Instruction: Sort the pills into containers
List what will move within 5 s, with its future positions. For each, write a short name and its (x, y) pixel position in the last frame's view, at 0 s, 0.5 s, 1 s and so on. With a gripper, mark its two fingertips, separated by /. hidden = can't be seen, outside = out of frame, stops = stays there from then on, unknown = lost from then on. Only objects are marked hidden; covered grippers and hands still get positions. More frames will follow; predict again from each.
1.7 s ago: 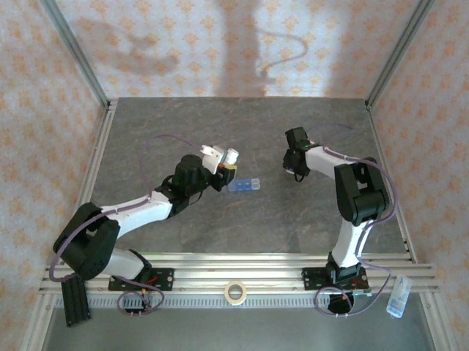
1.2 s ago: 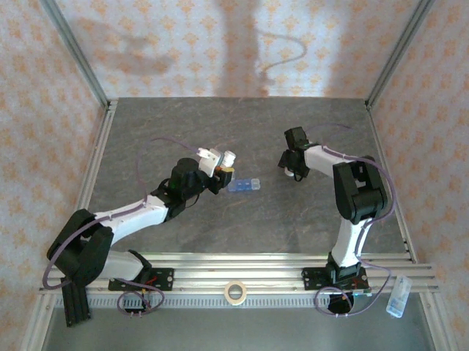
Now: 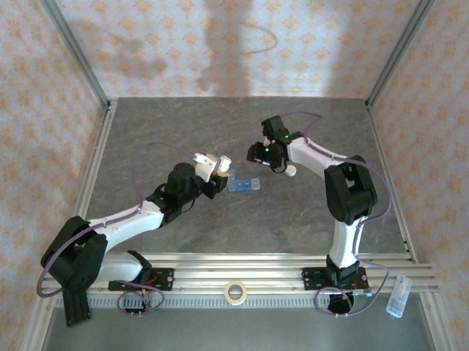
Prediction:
white pill bottle with orange label: (221, 170) (221, 172) (221, 173) (221, 173) (220, 173) (220, 174) (218, 181) (218, 185) stops
robot's left gripper: (218, 168)/(227, 174) (218, 170)/(227, 176) (218, 170)/(227, 176) (218, 170)/(227, 176) (218, 170)/(227, 176) (217, 171)/(226, 177) (215, 180)/(224, 186) (217, 186)/(225, 192) stops
robot's right gripper: (251, 159)/(263, 162) (250, 161)/(259, 164) (249, 166)/(257, 168) (251, 173)/(258, 175) (250, 180)/(256, 181) (251, 177)/(263, 180) (255, 174)/(269, 176) (254, 181)/(269, 180) (253, 188)/(268, 186) stops

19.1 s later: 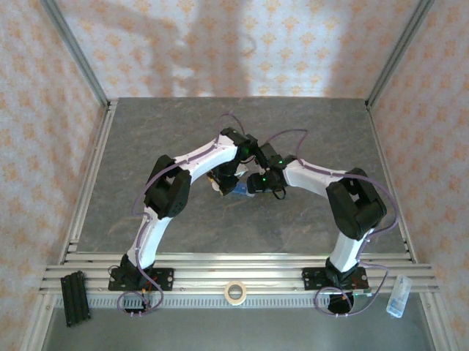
blue pill organizer: (240, 189) (240, 188) (240, 188) (237, 184) (235, 181) stops
robot's right gripper: (253, 188)/(267, 187) (253, 182)/(268, 182) (257, 180)/(271, 180) (262, 179)/(276, 181) (260, 180)/(272, 182) stops

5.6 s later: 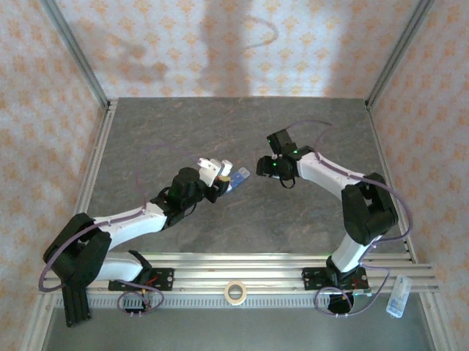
white pill bottle with orange label: (223, 174) (229, 144) (235, 145) (236, 145) (237, 146) (238, 147) (241, 150) (243, 153) (246, 155) stops
white bottle cap: hidden (290, 170) (290, 170) (291, 171) (291, 171) (290, 166) (287, 154) (284, 142) (278, 136) (267, 141) (259, 147)
robot's left gripper: (219, 171)/(227, 178) (231, 138)/(240, 146) (239, 138)/(247, 147) (240, 140)/(248, 149) (241, 140)/(249, 149) (241, 141)/(249, 150) (242, 142)/(250, 151) (246, 149)/(253, 158) (246, 149)/(253, 157) (250, 150)/(256, 158) (252, 150)/(258, 159)
robot's right gripper: (261, 170)/(275, 173) (281, 146)/(297, 151) (289, 156)/(305, 163) (284, 165)/(300, 170) (286, 170)/(298, 173) (286, 170)/(298, 172) (288, 170)/(296, 172) (284, 152)/(291, 154) (274, 131)/(282, 133) (262, 139)/(270, 141) (256, 146)/(263, 147)

